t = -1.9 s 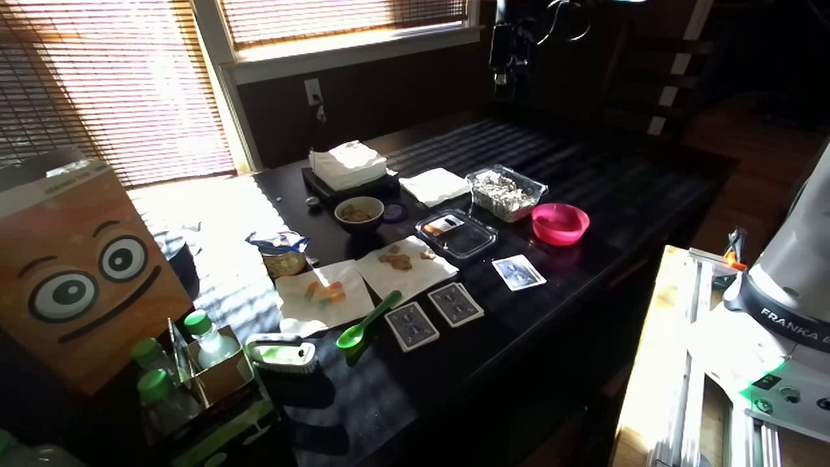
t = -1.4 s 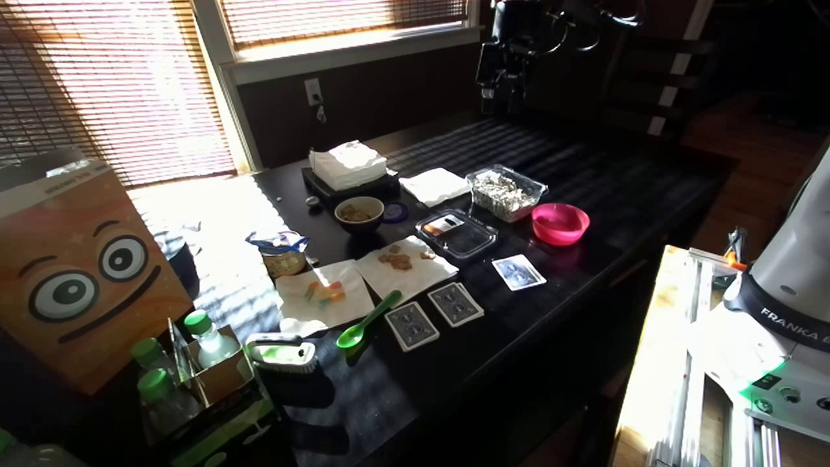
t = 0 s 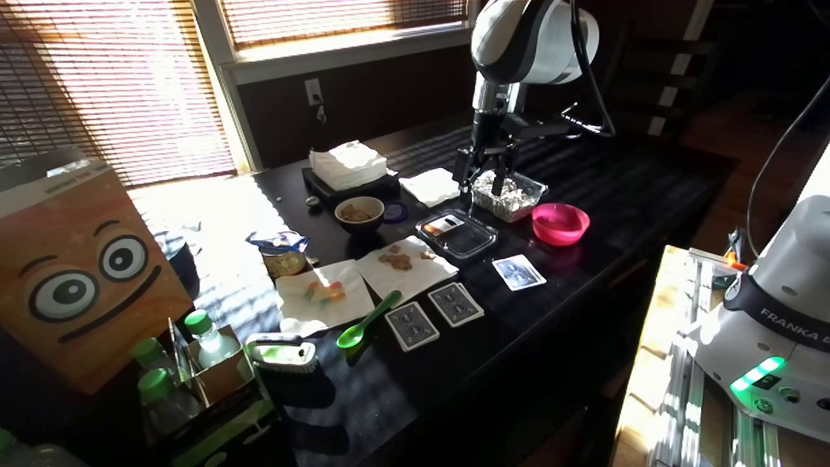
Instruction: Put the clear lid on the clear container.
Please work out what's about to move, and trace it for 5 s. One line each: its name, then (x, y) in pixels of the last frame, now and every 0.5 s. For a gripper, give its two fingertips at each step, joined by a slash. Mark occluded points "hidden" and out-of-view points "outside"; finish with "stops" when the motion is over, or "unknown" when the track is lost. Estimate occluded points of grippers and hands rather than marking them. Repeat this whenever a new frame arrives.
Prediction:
gripper: (494, 194)/(465, 202) (493, 202)/(464, 211) (502, 214)/(470, 219) (488, 219)/(456, 223) (480, 219)/(450, 224) (480, 216)/(449, 224) (474, 220)/(452, 227) (465, 228)/(459, 231) (458, 240)/(458, 240) (459, 238)/(451, 241) (473, 221)/(450, 230)

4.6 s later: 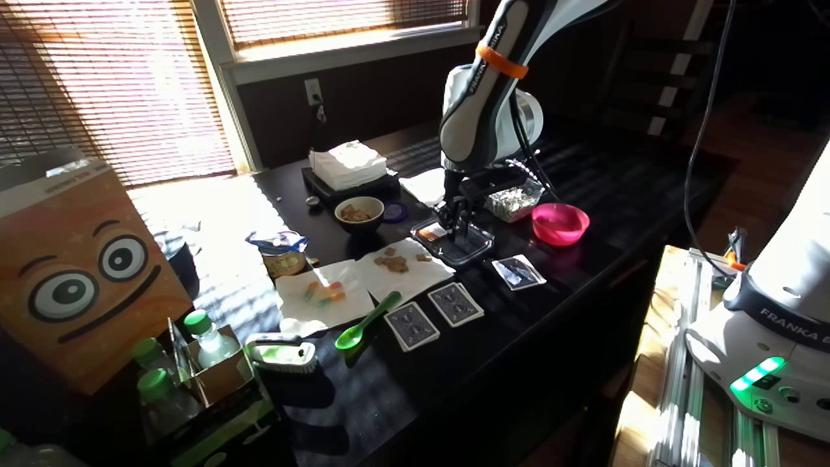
clear plastic lid: (453, 239) (453, 239) (453, 239) (453, 239) (453, 239) (448, 240) (445, 239) (442, 238) (440, 233) (447, 226) (457, 213)
gripper: (462, 234)/(451, 238) (476, 220)/(450, 228) (475, 218)/(447, 225) (477, 219)/(451, 226) (475, 224)/(452, 230) (471, 228)/(455, 232) (467, 230)/(461, 232) (463, 228)/(463, 228) (462, 219)/(461, 219) (464, 203)/(464, 203) (469, 184)/(469, 184)

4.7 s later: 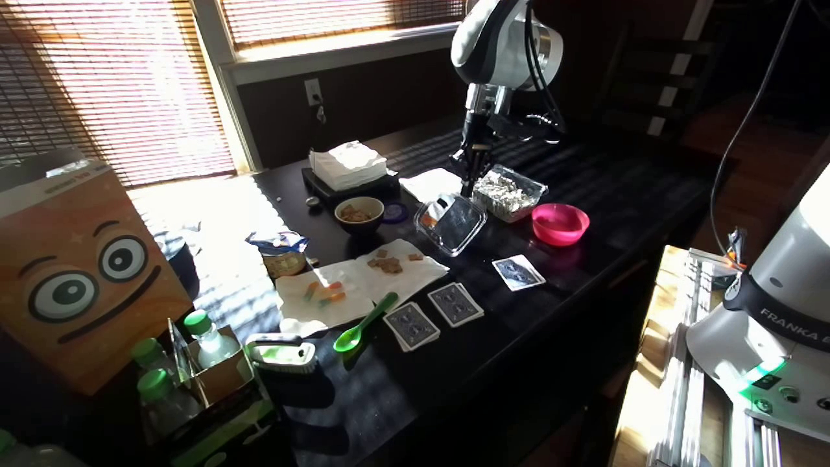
clear plastic lid: (450, 223) (461, 208) (472, 193) (481, 179) (488, 167) (495, 156) (496, 160) (501, 165) (502, 166) (504, 170) (504, 174)
gripper: (466, 195)/(466, 196) (469, 184)/(469, 184) (479, 170)/(479, 170) (487, 158)/(487, 158) (504, 142)/(504, 142) (509, 134)/(509, 134) (510, 137)/(510, 137) (515, 141)/(514, 140) (517, 143)/(517, 143) (520, 147)/(520, 147) (522, 153)/(522, 153)

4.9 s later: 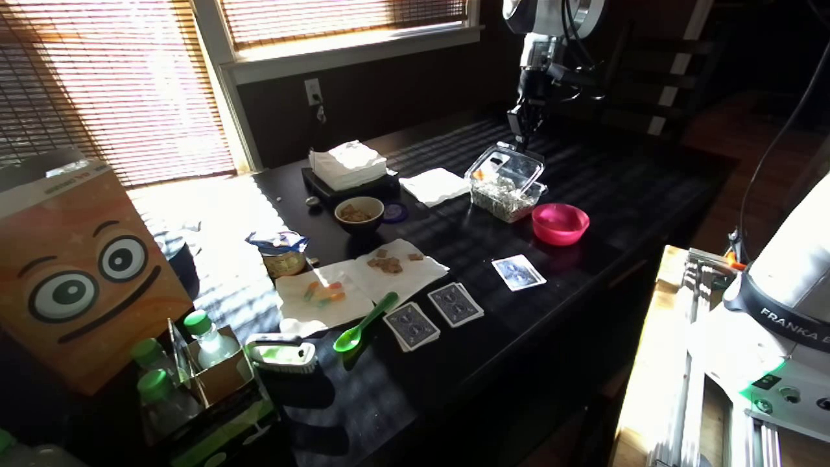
clear plastic lid: (504, 173) (504, 177) (503, 181) (504, 184) stops
gripper: (522, 152)/(522, 152) (522, 158)/(521, 158) (523, 163)/(521, 164) (530, 163)/(514, 164) (533, 158)/(508, 160) (523, 150)/(496, 152) (521, 151)/(493, 156) (520, 159)/(493, 167) (515, 173)/(499, 178) (507, 182)/(506, 183) (505, 185)/(505, 185)

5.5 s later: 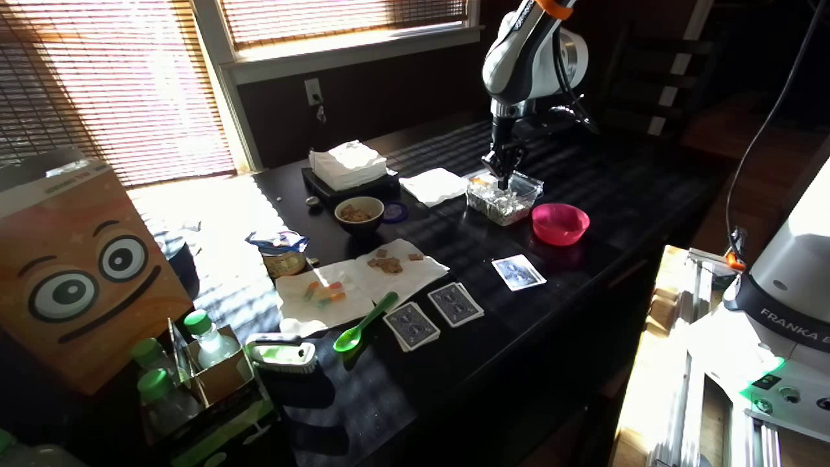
gripper: (502, 188)/(502, 188) (502, 191)/(502, 191) (493, 194)/(493, 194) (489, 193)/(488, 193) (499, 183)/(499, 183) (521, 179)/(521, 179) (534, 182)/(533, 182) (533, 186)/(533, 186) (532, 184)/(532, 184) (526, 174)/(526, 174) (518, 188)/(518, 188)

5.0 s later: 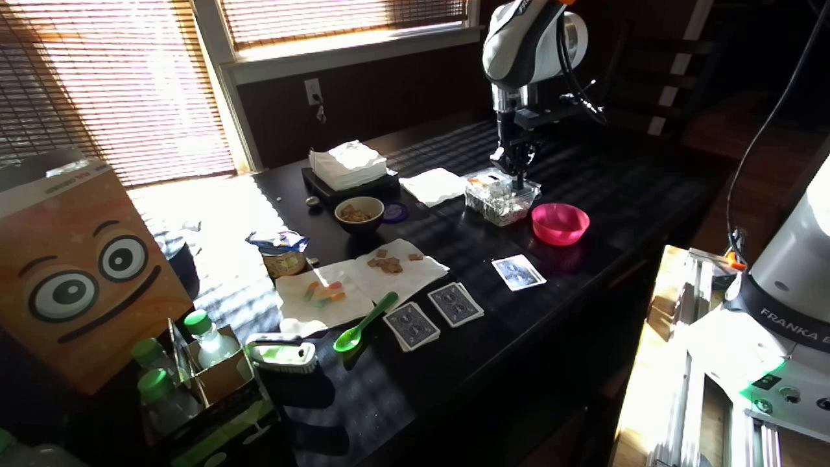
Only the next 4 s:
gripper: (518, 188)/(518, 188) (507, 197)/(507, 197) (506, 200)/(505, 201) (502, 196)/(502, 196) (498, 176)/(493, 177) (504, 159)/(483, 165) (516, 152)/(487, 162) (521, 147)/(492, 158) (521, 146)/(493, 157)

